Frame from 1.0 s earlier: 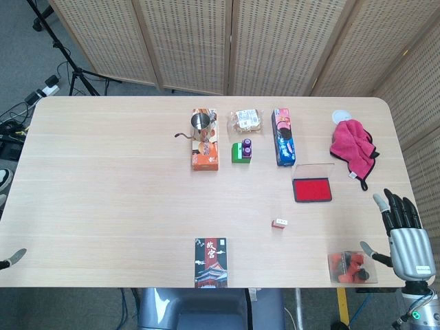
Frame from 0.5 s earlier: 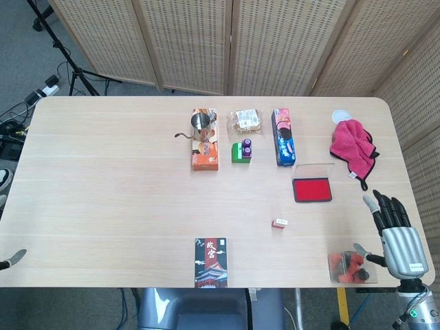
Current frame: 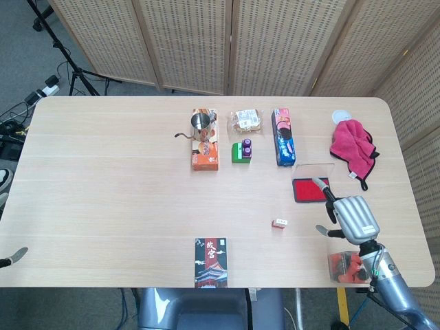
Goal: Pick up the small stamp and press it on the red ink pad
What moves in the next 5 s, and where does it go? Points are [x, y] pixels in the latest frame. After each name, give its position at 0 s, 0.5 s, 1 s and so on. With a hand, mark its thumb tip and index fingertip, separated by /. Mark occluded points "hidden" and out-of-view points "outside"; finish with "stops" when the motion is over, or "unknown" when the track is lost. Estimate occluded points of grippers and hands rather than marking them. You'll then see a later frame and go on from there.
small red and white stamp: [279, 223] [279, 223] [279, 223] [279, 223] [279, 223] [279, 224] [277, 224] [285, 205] [304, 190] [311, 189] [313, 184]
left robot hand: [27, 248]/[4, 196] [25, 247]/[3, 194] [25, 247]/[4, 194] [26, 247]/[6, 193] [27, 247]/[7, 193] [28, 246]/[9, 192] [29, 246]/[10, 192] [30, 245]/[12, 192] [31, 243]/[14, 190] stops
right robot hand: [317, 226]/[313, 179] [287, 241]/[281, 210] [283, 231]/[280, 212] [281, 229]/[278, 213] [279, 228]/[277, 214] [280, 225]/[279, 215] [280, 225]/[279, 219] [289, 207]/[288, 201] [304, 193]/[304, 187] [311, 192]/[311, 185] [313, 187]/[313, 180]

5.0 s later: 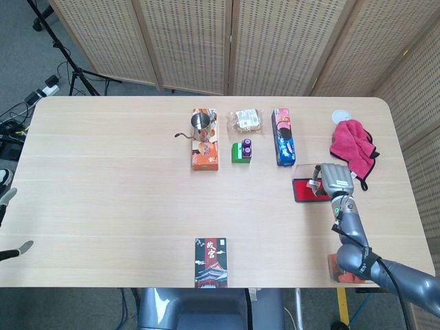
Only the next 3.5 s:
small red and white stamp: [313, 184] [314, 186] [315, 186] [316, 186] [314, 190] [307, 206] [301, 211] [302, 214]
left robot hand: [32, 241]/[16, 189] [34, 241]/[18, 188] [35, 241]/[19, 189] [35, 241]/[19, 190] [35, 242]/[20, 190] [36, 243]/[22, 191] [38, 245]/[25, 192] [38, 245]/[25, 193]
right robot hand: [313, 187]/[313, 180] [315, 188]/[315, 181] [315, 188]/[316, 182] [316, 188]/[317, 182] [314, 192]/[314, 186] [308, 208]/[307, 201] [302, 212]/[302, 206] [307, 219]/[303, 210]

